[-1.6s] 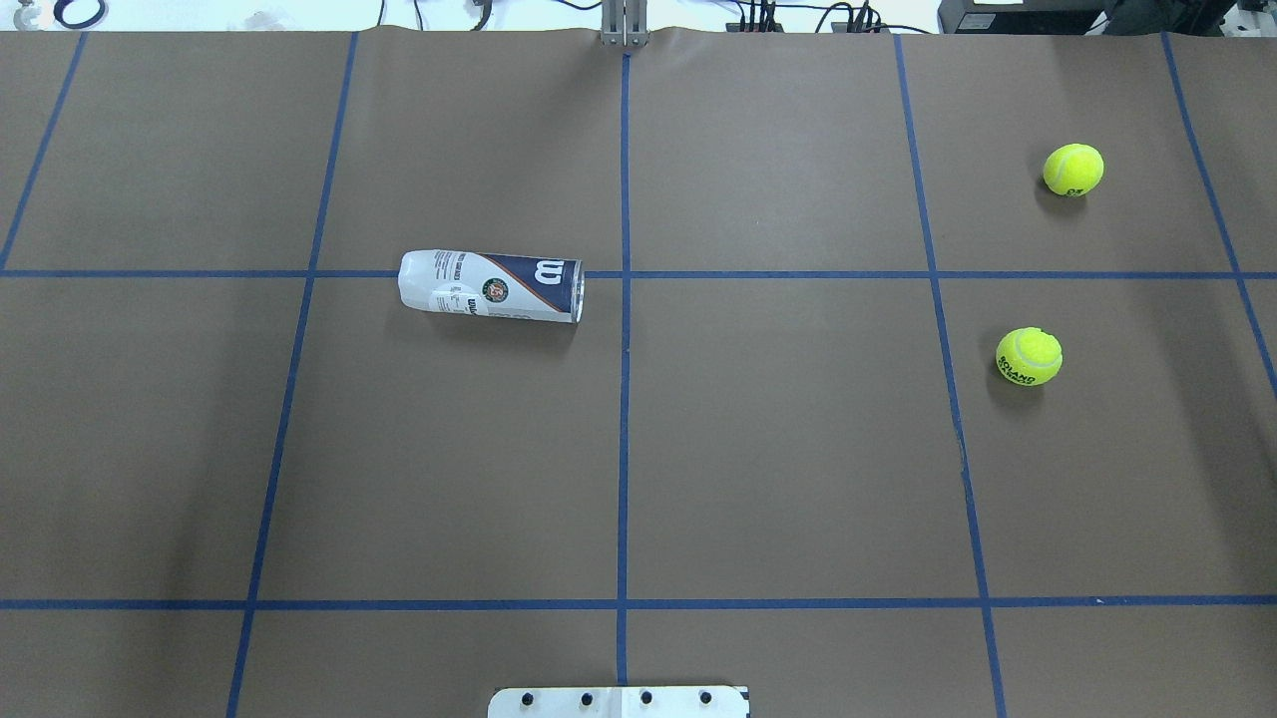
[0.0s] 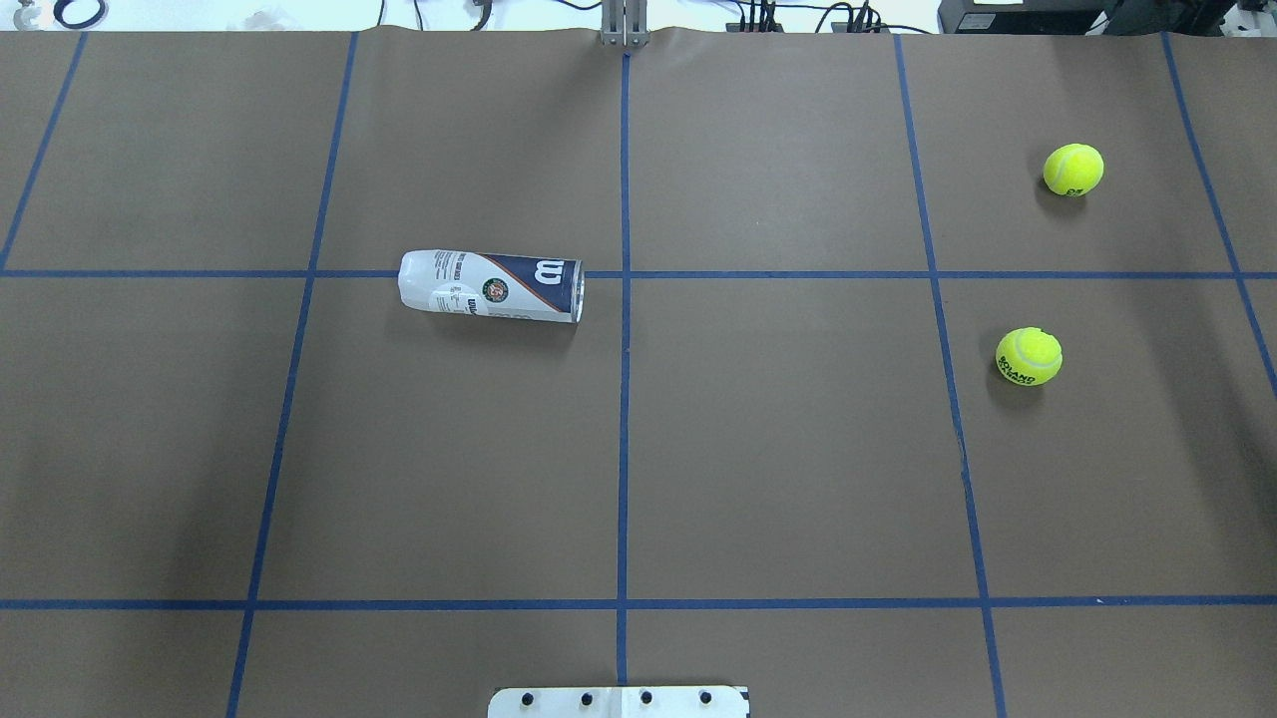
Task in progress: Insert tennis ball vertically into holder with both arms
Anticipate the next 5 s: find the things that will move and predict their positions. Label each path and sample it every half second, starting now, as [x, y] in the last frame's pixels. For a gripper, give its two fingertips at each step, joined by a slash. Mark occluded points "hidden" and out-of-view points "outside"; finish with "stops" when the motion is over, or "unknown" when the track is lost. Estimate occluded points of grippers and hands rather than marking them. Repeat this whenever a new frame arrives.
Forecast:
robot's left gripper: outside outside outside [74, 9]/[118, 72] [305, 14]/[344, 89] [456, 107]/[482, 185] [511, 172]/[512, 249] [548, 202]/[542, 277] [561, 230]/[554, 302] [564, 249]/[560, 320] [568, 256]/[564, 325]

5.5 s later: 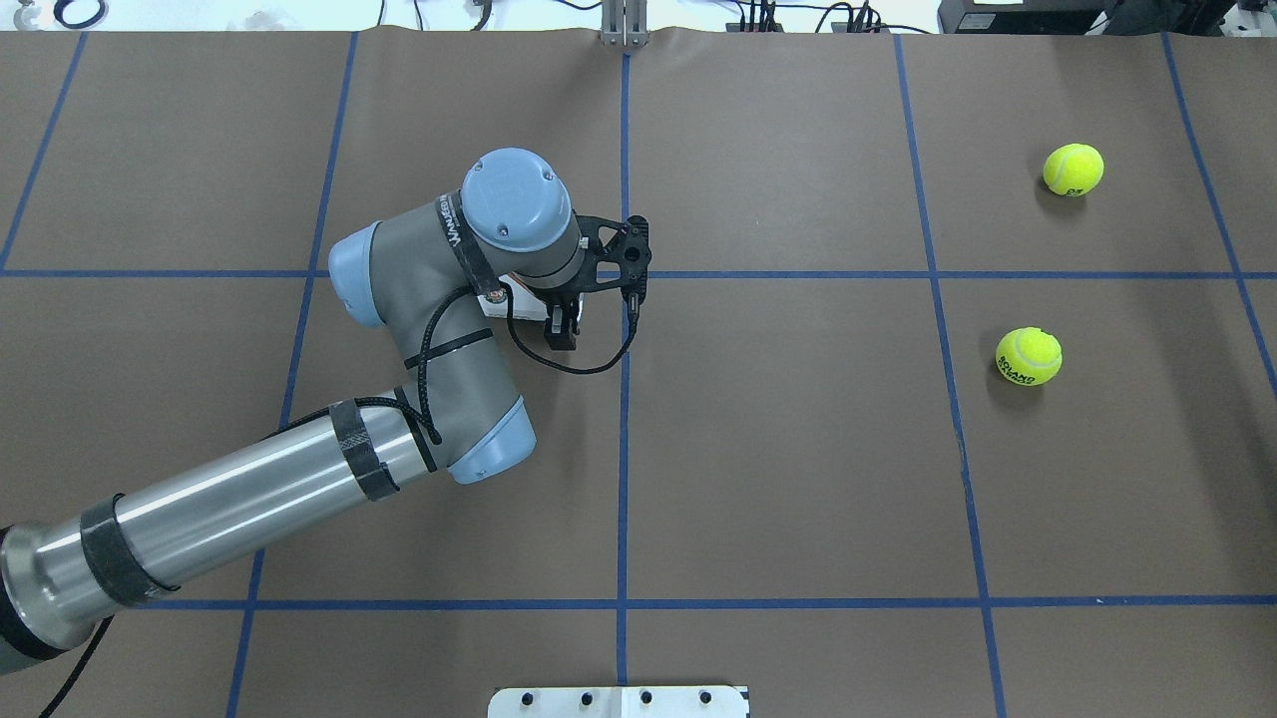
white and blue tennis ball can: [491, 285] [491, 289] [491, 289] [500, 282] [563, 245] [644, 220] [725, 213] [728, 175] [692, 164] [656, 181] [650, 222]
robot's left gripper: [573, 262]/[569, 330] [575, 268]/[571, 335] [573, 270]/[569, 334] [576, 271]/[573, 328] [642, 211]/[641, 273] [715, 178]/[721, 246] [792, 149]/[812, 222] [777, 97]/[810, 170] [675, 52]/[721, 110] [658, 115]/[702, 166] [640, 147]/[683, 192]

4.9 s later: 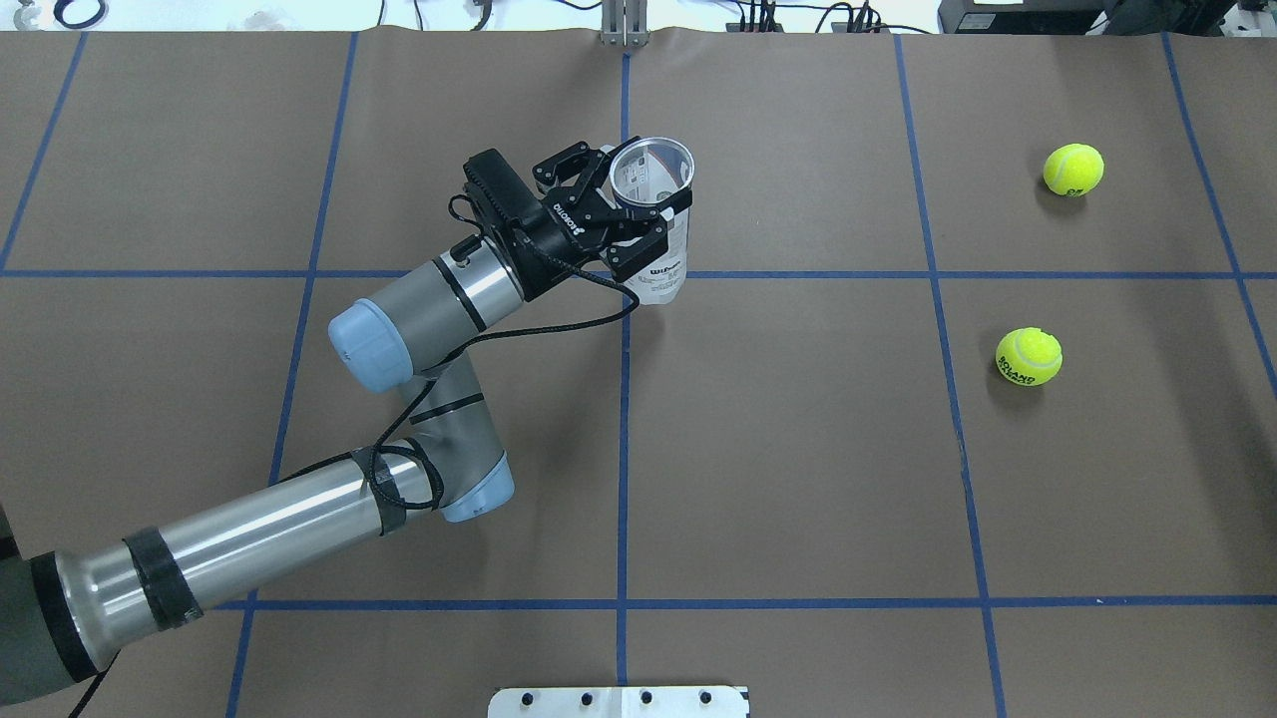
white and blue tennis ball can: [652, 221] [631, 231] [618, 240] [620, 248] stops
robot's left gripper: [644, 146]/[687, 192] [607, 161]/[651, 204] [605, 167]/[652, 213] [605, 172]/[655, 222] [603, 172]/[656, 225] [611, 183]/[662, 241] stops
robot's right gripper: outside outside outside outside outside outside outside [1219, 228]/outside [1053, 271]/[1124, 279] [995, 326]/[1066, 331] [997, 352]/[1067, 354]

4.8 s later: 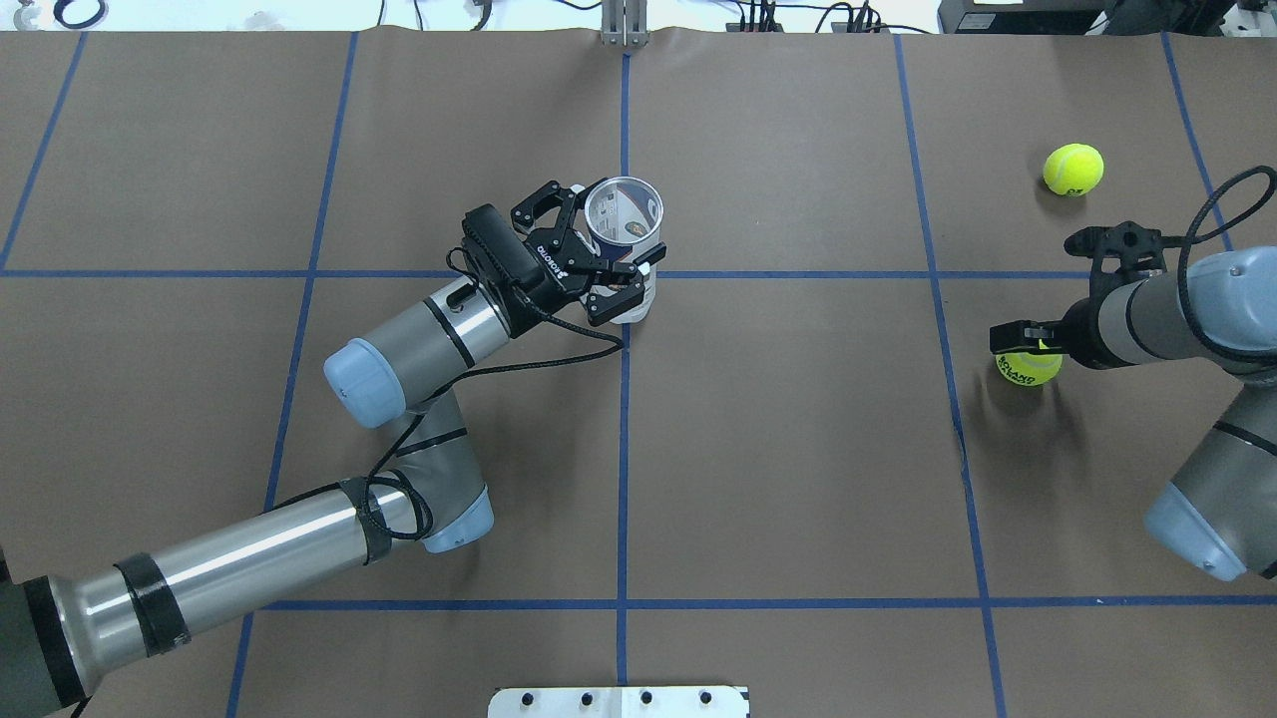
yellow tennis ball: [1028, 357] [1028, 356] [983, 324] [907, 272] [820, 220] [730, 174] [646, 148] [620, 166] hidden hidden hidden
robot's right gripper: [996, 345]/[1067, 348] [1002, 356]/[1055, 356] [983, 344]/[1034, 344] [901, 284]/[956, 287] [781, 215]/[843, 229] [697, 167]/[764, 191] [609, 134]/[674, 161] [589, 161]/[651, 185] [592, 178]/[653, 200] [593, 176]/[660, 200] [582, 167]/[668, 197]

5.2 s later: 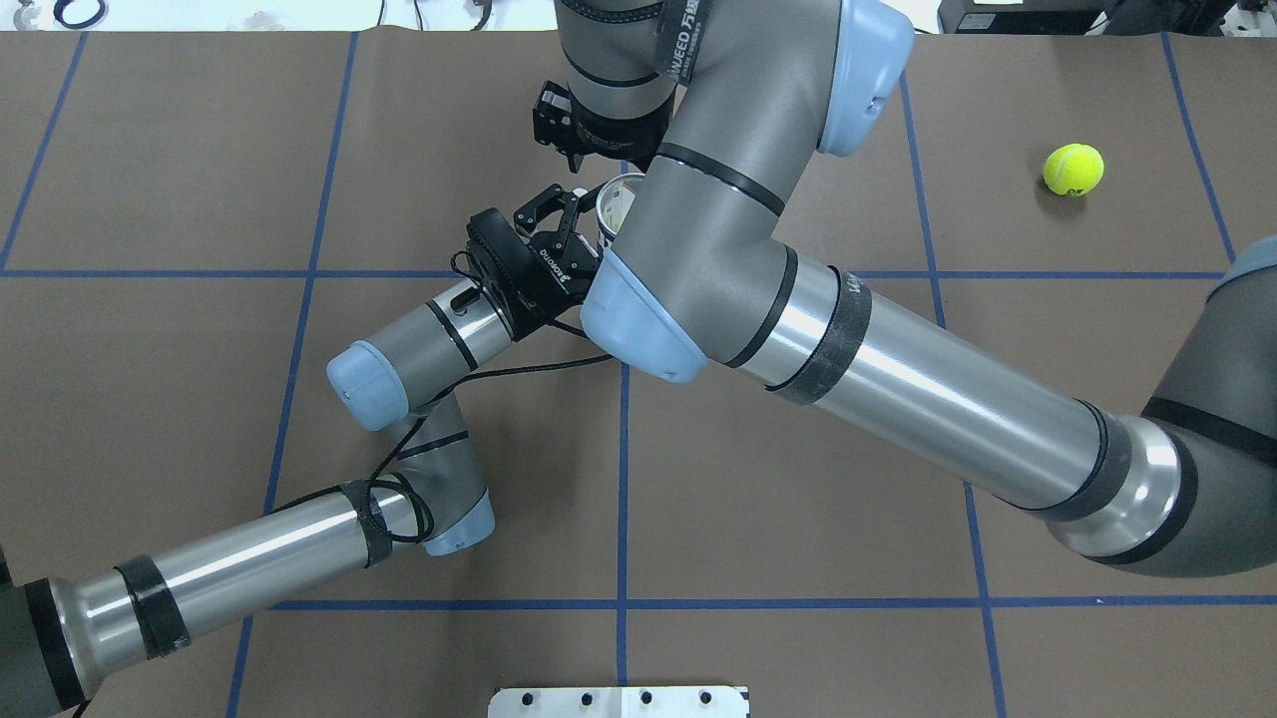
yellow tennis ball: [1073, 170] hidden hidden hidden [1073, 170] [1073, 170] [1074, 170] [1075, 170] [1074, 168] [1050, 157] [962, 125]
robot's right gripper: [582, 167]/[668, 197] [623, 161]/[712, 184] [743, 113]/[831, 125] [930, 104]/[1011, 100] [1018, 115]/[1088, 105] [1058, 153]/[1123, 140] [1062, 165]/[1126, 152] [1043, 169]/[1106, 157] [1046, 182]/[1096, 171] [1030, 162]/[1077, 156] [944, 116]/[994, 121]

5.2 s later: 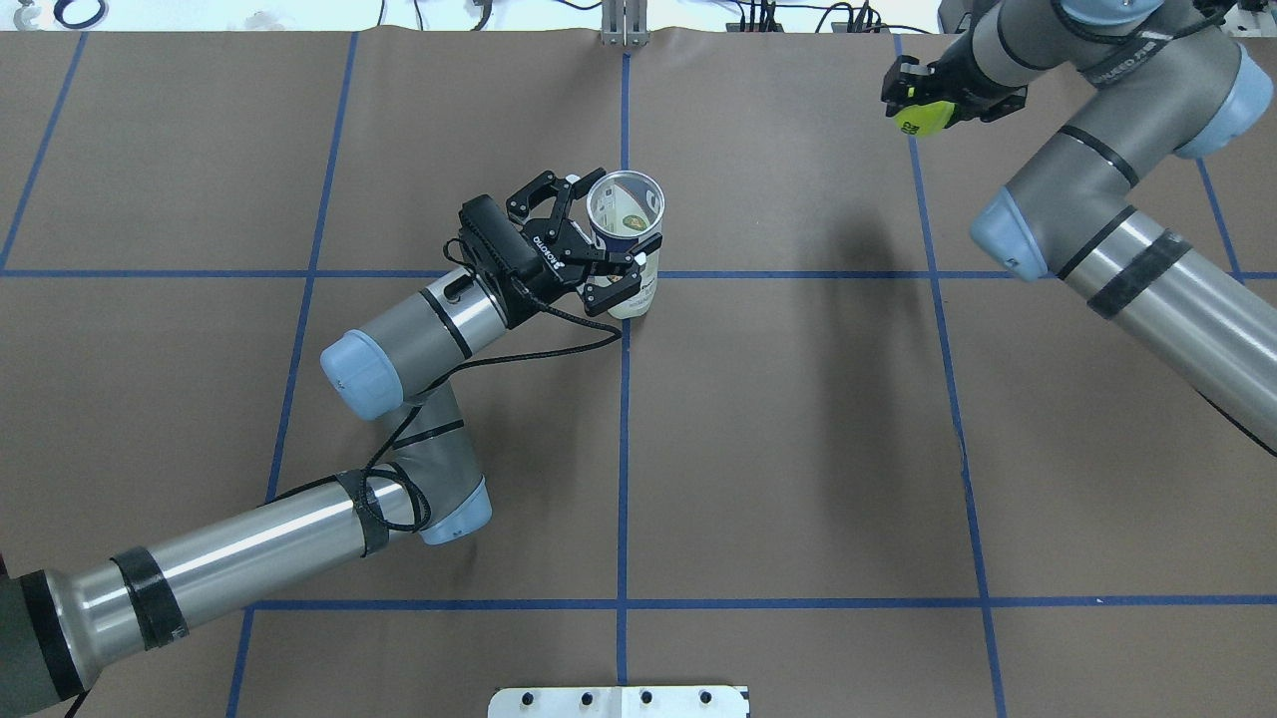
yellow tennis ball: [922, 110] [767, 129] [644, 160] [630, 178] [628, 203] [627, 230] [626, 240] stops
robot's left gripper: [607, 177]/[658, 236] [608, 179]/[659, 238] [610, 183]/[661, 243] [610, 183]/[661, 242] [610, 183]/[661, 242] [610, 182]/[661, 242] [611, 175]/[663, 235] [618, 150]/[672, 213] [570, 94]/[627, 157] [411, 13]/[467, 76] outside/[307, 5]
robot's right gripper: [888, 110]/[938, 120] [736, 123]/[789, 149] [619, 149]/[676, 183] [601, 169]/[659, 201] [588, 165]/[670, 207] [586, 168]/[670, 206] [614, 152]/[702, 183] [759, 69]/[852, 86] [1049, 52]/[1142, 44] [1263, 126]/outside outside

